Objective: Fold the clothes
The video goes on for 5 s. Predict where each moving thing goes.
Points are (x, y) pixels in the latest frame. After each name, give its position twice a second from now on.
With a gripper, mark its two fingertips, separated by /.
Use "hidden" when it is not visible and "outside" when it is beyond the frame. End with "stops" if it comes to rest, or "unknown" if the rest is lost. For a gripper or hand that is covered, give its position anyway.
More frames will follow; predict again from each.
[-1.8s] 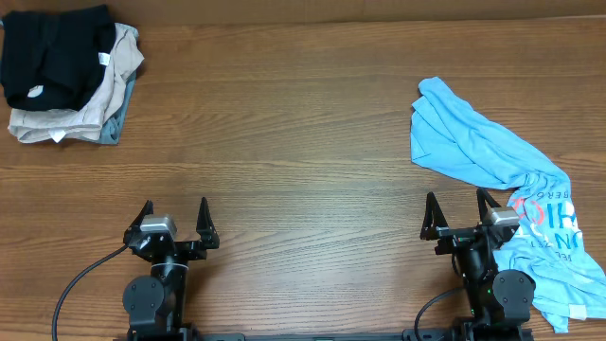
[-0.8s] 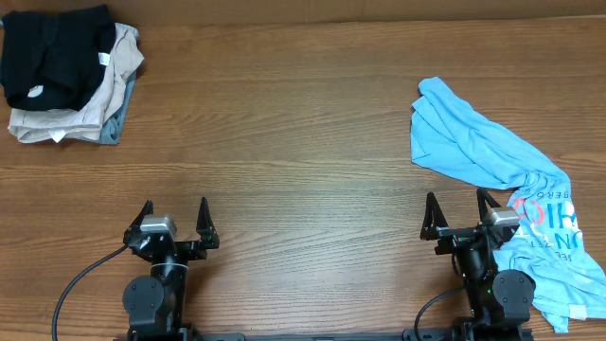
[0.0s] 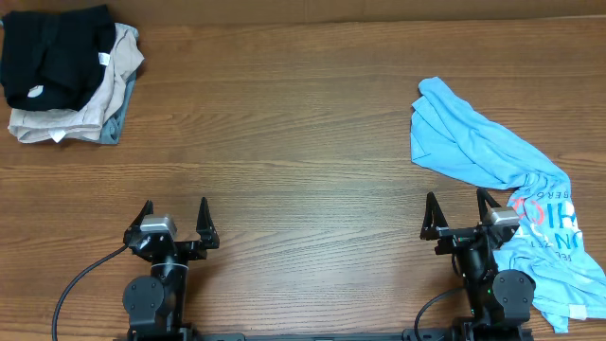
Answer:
robot's left gripper: (153, 204)/(202, 200) (153, 204)/(202, 200) (153, 204)/(202, 200) (153, 204)/(202, 200) (153, 204)/(202, 200) (145, 206)/(196, 200) (142, 200)/(195, 196) (131, 170)/(191, 172) (155, 113)/(206, 114) (193, 147)/(231, 143) (198, 148)/(232, 145)
robot's right gripper: (430, 194)/(478, 190) (430, 194)/(478, 190) (430, 194)/(478, 190) (430, 194)/(478, 190) (430, 194)/(478, 190) (430, 194)/(478, 190) (429, 192)/(477, 183) (459, 177)/(516, 167) (440, 111)/(489, 118) (411, 121)/(441, 130) (411, 139)/(437, 148)

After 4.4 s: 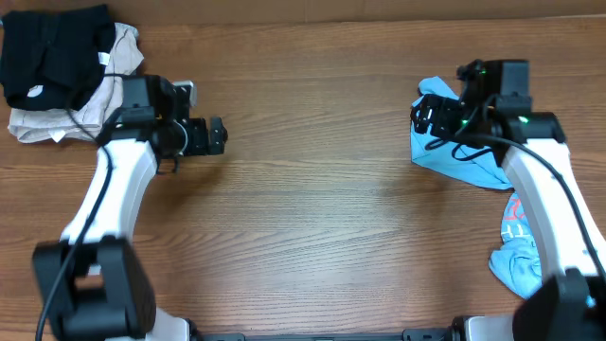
light blue printed t-shirt: (517, 192) (517, 192) (517, 192) (504, 194) (472, 198) (441, 202) (400, 210) (401, 213) stops
robot's left gripper: (187, 139)/(227, 136) (197, 148)/(233, 145) (194, 117)/(227, 113) (185, 94)/(222, 91) (178, 95)/(216, 92) (168, 93)/(207, 90) (139, 97)/(183, 93) (153, 94)/(200, 93) (198, 83)/(245, 90) (202, 89)/(248, 95) (203, 90)/(248, 97)
robot's right gripper: (412, 116)/(448, 126) (409, 139)/(436, 148) (411, 142)/(437, 151) (412, 145)/(432, 153) (416, 154)/(420, 156) (366, 148)/(366, 148) (280, 199)/(295, 196) (393, 143)/(421, 152) (499, 178)/(537, 214) (512, 212)/(533, 247) (504, 226)/(523, 260)

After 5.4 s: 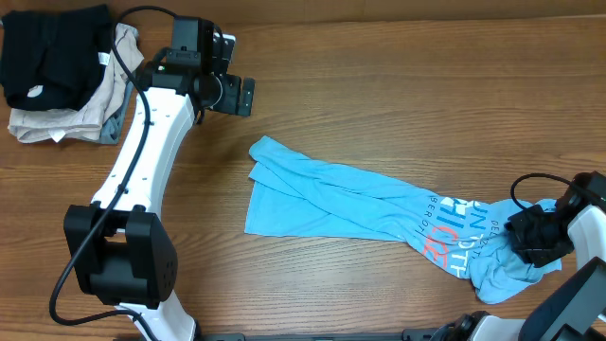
light blue printed t-shirt: (402, 216) (402, 216) (426, 185) (402, 159) (398, 153) (398, 153) (398, 153) (398, 153) (398, 153) (398, 153) (391, 148)
robot's left gripper: (203, 90)/(248, 97) (202, 89)/(247, 97) (203, 88)/(245, 95) (202, 88)/(247, 95) (216, 111)/(257, 119) (260, 166)/(274, 171) (269, 186)/(288, 190) (264, 186)/(282, 188) (263, 184)/(282, 184) (273, 186)/(278, 186) (260, 165)/(268, 165)
robot's right gripper: (506, 235)/(515, 251) (507, 236)/(508, 236) (537, 98)/(537, 98) (483, 70)/(511, 97) (489, 93)/(520, 125) (482, 111)/(514, 144) (474, 112)/(508, 142) stops

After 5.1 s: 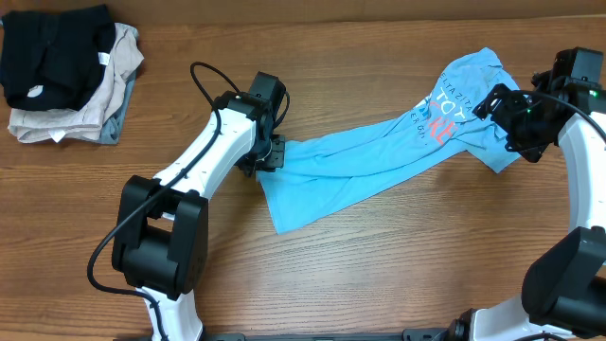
robot's left gripper: (259, 164)/(266, 164) (251, 165)/(271, 166) (252, 175)/(273, 176) (266, 178)/(266, 178) (262, 128)/(262, 128) (260, 97)/(260, 97) (256, 95)/(257, 95) stops
robot's right gripper: (473, 112)/(508, 142) (475, 115)/(510, 144) (475, 115)/(510, 144) (475, 115)/(510, 144) (475, 115)/(511, 144) (474, 119)/(491, 133) (469, 131)/(484, 143) (469, 148)/(488, 163) (471, 148)/(488, 163) (473, 155)/(482, 163) (472, 154)/(483, 165)

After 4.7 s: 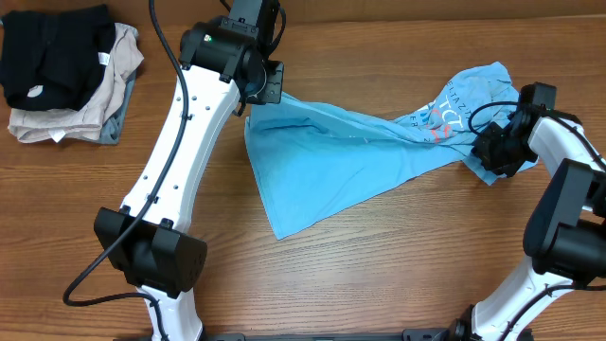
light blue printed t-shirt: (383, 148) (383, 148) (383, 148) (382, 144) (378, 127) (383, 116) (336, 202) (332, 214) (362, 147) (351, 139) (347, 145)
robot's left gripper: (257, 92)/(257, 92) (257, 92)/(257, 92) (258, 89)/(258, 89) (256, 86)/(256, 86) (220, 37)/(220, 37) (154, 27)/(154, 27) outside (89, 47)/(90, 47) (169, 21)/(169, 21) (187, 14)/(202, 11) (179, 31)/(225, 26)
robot's right gripper: (473, 155)/(483, 164) (472, 153)/(484, 164) (475, 151)/(483, 158) (477, 156)/(477, 156) (555, 84)/(556, 84) outside outside outside (583, 58)/(583, 58) (468, 30)/(470, 31) (461, 27)/(498, 49)

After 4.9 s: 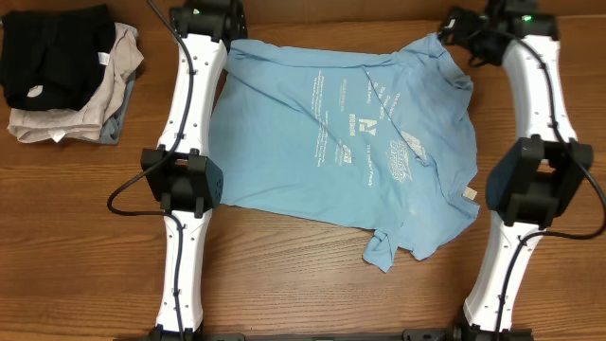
robot's left gripper: (180, 25)/(224, 20) (131, 28)/(196, 19) (156, 80)/(216, 73) (161, 144)/(211, 136) (174, 164)/(217, 153) (175, 159)/(218, 148) (175, 157)/(219, 147) (175, 160)/(219, 150) (182, 196)/(224, 186) (188, 188)/(221, 175) (187, 202)/(217, 190)
robot's right gripper: (444, 31)/(481, 48) (516, 21)/(569, 50) (506, 127)/(559, 160) (461, 184)/(503, 209) (454, 186)/(479, 201) (453, 192)/(472, 203) (476, 210)/(476, 210) (511, 196)/(513, 199) (459, 178)/(473, 192) (454, 191)/(473, 204) (433, 211)/(454, 225)

